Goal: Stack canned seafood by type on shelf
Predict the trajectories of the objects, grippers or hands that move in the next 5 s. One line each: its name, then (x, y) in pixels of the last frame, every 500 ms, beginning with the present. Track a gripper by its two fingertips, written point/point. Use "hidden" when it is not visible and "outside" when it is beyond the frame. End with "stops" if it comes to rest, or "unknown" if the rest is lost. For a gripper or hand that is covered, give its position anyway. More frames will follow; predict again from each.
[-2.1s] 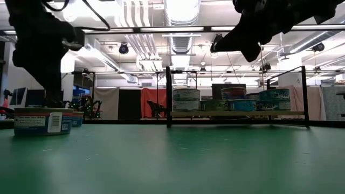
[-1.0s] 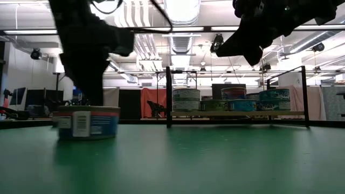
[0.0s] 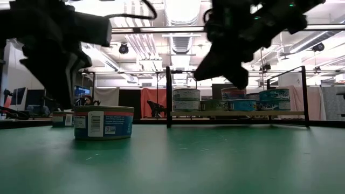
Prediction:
blue and red tuna can: (103, 123) (103, 123) (103, 123) (101, 122) (98, 120) (93, 119) (90, 113) (91, 111) (93, 109) (113, 101) (138, 86)
robot's left gripper: (70, 106)/(70, 106) (81, 101)/(81, 101) (77, 111)/(77, 111) (71, 110)/(71, 110) (73, 108)/(73, 108) (75, 108)/(75, 108) (72, 111)/(72, 111) (71, 113)/(71, 113) (70, 119)/(70, 119) (68, 118)/(68, 118) (84, 62)/(84, 62)
robot's right gripper: (197, 77)/(197, 77) (159, 89)/(162, 93) (139, 92)/(152, 105) (127, 98)/(147, 118) (123, 93)/(145, 115) (121, 88)/(142, 112) (119, 84)/(141, 107) (110, 92)/(132, 114) (95, 93)/(118, 117) (97, 108)/(110, 119) (145, 85)/(155, 95)

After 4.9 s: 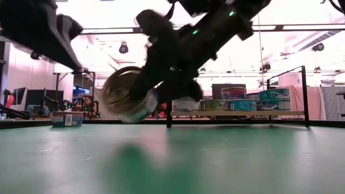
blue and red tuna can: (128, 95) (177, 48) (189, 45) (202, 41) (206, 37) (202, 30) (194, 21) (194, 20) (192, 19) hidden hidden
robot's left gripper: (77, 75)/(77, 75) (107, 43)/(107, 43) (147, 23)/(147, 23) (175, 15)/(175, 15) (179, 18)/(179, 9) (181, 29)/(182, 12) (189, 23)/(189, 6) (188, 24)/(190, 12) (179, 3)/outside (168, 0)/outside outside
robot's right gripper: (132, 96)/(143, 105) (180, 48)/(184, 63) (188, 47)/(188, 61) (202, 42)/(202, 54) (208, 48)/(208, 58) (201, 28)/(201, 38) (195, 26)/(194, 35) (194, 23)/(194, 39) outside/(210, 21) outside outside

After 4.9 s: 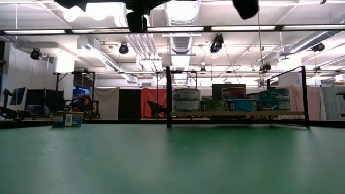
blue and red tuna can: hidden hidden hidden hidden hidden hidden hidden (226, 59) (230, 68) stops
robot's left gripper: outside outside outside outside outside (169, 7)/outside (158, 11)/outside (147, 0)/outside outside (136, 2)/outside (136, 14)/(137, 8)
robot's right gripper: outside outside outside outside outside outside (215, 32)/(214, 25) (231, 64)/(232, 59) (234, 73)/(233, 67) stops

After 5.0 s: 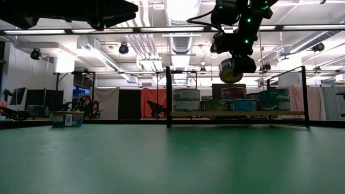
blue and red tuna can: (231, 71) (231, 75) (232, 77) (233, 78) (232, 78) (232, 79) (232, 81) stops
robot's left gripper: (136, 14)/(137, 8) (136, 14)/(138, 8) (136, 14)/(138, 8) (136, 14)/(138, 8) (136, 14)/(138, 8) (136, 14)/(138, 9) (136, 14)/(138, 8) (136, 14)/(138, 8) (136, 14)/(138, 9) (136, 15)/(138, 8) (136, 30)/(137, 18)
robot's right gripper: (234, 74)/(233, 68) (234, 79)/(233, 73) (236, 82)/(235, 76) (236, 84)/(235, 76) (234, 83)/(233, 74) (236, 83)/(236, 75) (235, 80)/(238, 72) (237, 80)/(240, 73) (228, 68)/(234, 65) (212, 41)/(214, 43) (230, 45)/(230, 45)

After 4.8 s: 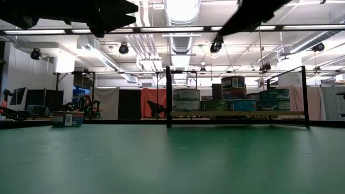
blue and red tuna can: (67, 119) (67, 119) (67, 119) (67, 119) (67, 119) (67, 119) (70, 119) (75, 120) (78, 120) (80, 121) (83, 121)
robot's left gripper: (136, 17)/(138, 8) (126, 58)/(134, 47) (87, 82)/(97, 87) (82, 96)/(82, 96) (72, 104)/(72, 104) (70, 113)/(70, 113) (72, 115)/(72, 115) (74, 114)/(74, 114) (79, 112)/(79, 112) (80, 105)/(80, 105) (75, 114)/(75, 114)
robot's right gripper: (219, 34)/(219, 34) (236, 58)/(236, 59) (237, 61)/(236, 61) (237, 61)/(237, 61) (237, 62)/(237, 62) stops

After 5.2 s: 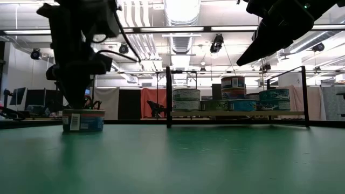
blue and red tuna can: (84, 121) (91, 121) (98, 122) (100, 122) (120, 122) (147, 123) (156, 122) (155, 122) (154, 122) (155, 123) (157, 123)
robot's left gripper: (75, 115)/(75, 115) (102, 103)/(102, 103) (83, 88)/(83, 88) (64, 103)/(64, 103) (87, 120)/(87, 120) (122, 135)/(122, 135) (114, 136)/(114, 136) (143, 90)/(143, 90) (130, 109)/(130, 109) (134, 98)/(134, 98) (119, 117)/(119, 117)
robot's right gripper: (239, 64)/(238, 64) (239, 64)/(239, 64) (253, 62)/(253, 62) (255, 78)/(255, 79) (263, 67)/(263, 68) (259, 68)/(259, 68) (251, 71)/(251, 71) (228, 84)/(229, 84) (223, 81)/(227, 88) (210, 79)/(218, 92) (203, 69)/(213, 89)

